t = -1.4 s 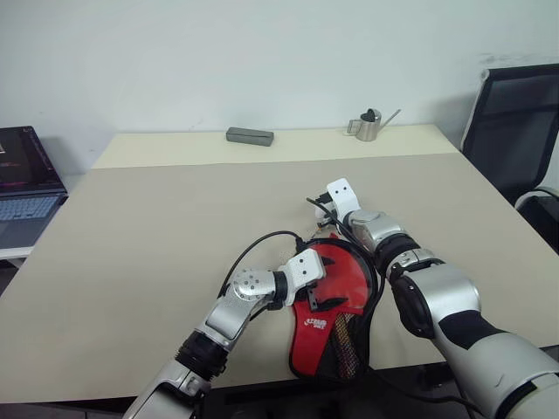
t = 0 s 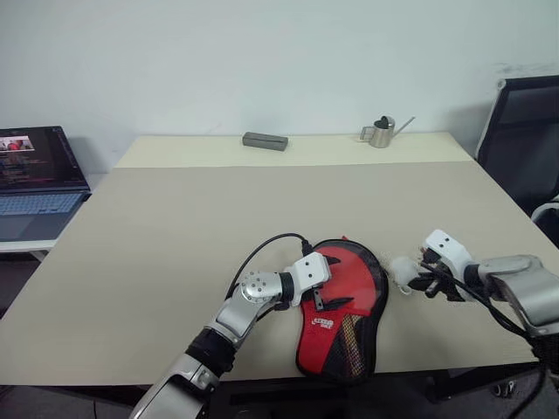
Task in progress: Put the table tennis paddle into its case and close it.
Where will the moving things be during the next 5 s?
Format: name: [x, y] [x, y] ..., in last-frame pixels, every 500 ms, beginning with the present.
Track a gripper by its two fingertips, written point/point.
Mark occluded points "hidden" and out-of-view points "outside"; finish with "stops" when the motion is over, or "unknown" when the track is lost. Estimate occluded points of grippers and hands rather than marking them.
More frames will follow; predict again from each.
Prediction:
red and black paddle case: [341, 309] [347, 315] [351, 321] [347, 320] [344, 316] [342, 316] [339, 315] [322, 292] [317, 290] [321, 291] [324, 292]
red table tennis paddle: [341, 295] [348, 301] [354, 305] [349, 304] [343, 299] [340, 298] [336, 298] [321, 278] [316, 276] [320, 277] [323, 278]
white plush zipper charm: [404, 271] [407, 310] [404, 345] [398, 350] [394, 348] [392, 346] [389, 342] [371, 311] [367, 308] [370, 309] [373, 309]
left gripper: [341, 261]/[355, 299] [346, 260]/[360, 298] [350, 259]/[363, 297] [345, 257]/[359, 295] [318, 254]/[330, 289] [301, 253]/[310, 290] [286, 252]/[293, 292] [284, 252]/[290, 292] [286, 254]/[291, 294] [305, 247]/[309, 288] [326, 246]/[331, 284]
right gripper: [411, 275]/[407, 284] [415, 312]/[411, 322] [414, 346]/[409, 356] [412, 305]/[408, 320] [407, 256]/[396, 276] [380, 254]/[372, 266] [356, 251]/[352, 256] [337, 230]/[332, 236] [337, 227]/[331, 231] [363, 235]/[355, 252] [387, 258]/[376, 283]

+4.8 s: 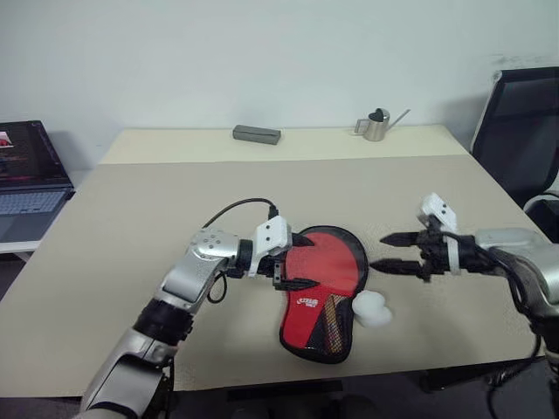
red and black paddle case: [323, 292] [324, 292] [324, 292] [324, 293] [325, 294] [328, 296] [333, 299] [334, 300] [334, 300] [331, 299] [325, 295]
red table tennis paddle: [322, 278] [323, 279] [323, 279] [323, 280] [324, 281] [328, 283] [333, 286] [334, 287] [334, 287] [331, 286] [324, 282]
white plush zipper charm: [372, 309] [373, 309] [371, 308] [374, 311] [378, 324] [368, 347] [376, 380] [374, 408] hidden [367, 405] [349, 387]
left gripper: [315, 244]/[321, 284] [335, 251]/[339, 288] [339, 256]/[344, 294] [339, 257]/[344, 294] [341, 258]/[345, 296] [345, 261]/[349, 299] [351, 263]/[354, 303] [355, 264]/[359, 304] [359, 265]/[364, 305] [359, 266]/[364, 306] [330, 253]/[338, 292]
right gripper: [379, 240]/[369, 264] [385, 275]/[373, 300] [375, 288]/[361, 311] [376, 297]/[366, 315] [380, 314]/[373, 327] [372, 337]/[367, 352] [384, 369]/[379, 386] [384, 404]/[380, 414] [380, 411]/[381, 417] [367, 358]/[380, 394] [382, 255]/[382, 283]

